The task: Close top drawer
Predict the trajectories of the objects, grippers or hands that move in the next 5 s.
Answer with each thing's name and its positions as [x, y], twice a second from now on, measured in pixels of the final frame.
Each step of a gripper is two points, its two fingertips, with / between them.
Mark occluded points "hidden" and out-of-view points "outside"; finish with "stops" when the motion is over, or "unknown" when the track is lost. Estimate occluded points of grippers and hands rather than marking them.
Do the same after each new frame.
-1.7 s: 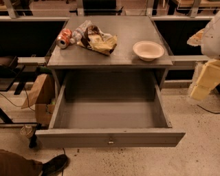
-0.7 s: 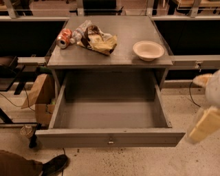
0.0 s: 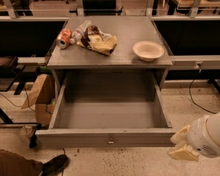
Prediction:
grey drawer with metal knob: [110, 109] [110, 109] [110, 106] [110, 101] [110, 99] [110, 96] [110, 94] [110, 88] [110, 87] [110, 86] [111, 84]
white robot gripper with yellow fingers: [168, 153]/[172, 140] [151, 156]/[155, 146] [142, 151]/[145, 145] [136, 143]/[139, 139] [134, 137]/[137, 133] [134, 131]/[136, 128] [133, 126]/[136, 123] [132, 118]/[134, 116] [131, 117]/[133, 115] [129, 115]/[132, 113] [129, 112]/[131, 110]

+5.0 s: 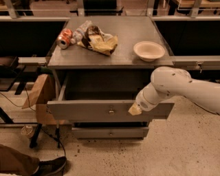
grey drawer with metal knob: [111, 84] [111, 82] [111, 80] [111, 77] [111, 75] [110, 73] [110, 73] [110, 71] [110, 70] stops
white robot gripper with yellow fingers: [129, 112]/[131, 110] [128, 109]/[130, 107] [127, 105]/[129, 103] [126, 101]/[128, 99] [125, 98]/[127, 96] [124, 96]/[126, 94] [124, 96]/[126, 94] [124, 95]/[126, 92] [123, 93]/[125, 91] [122, 97]/[123, 95] [120, 104]/[121, 102]

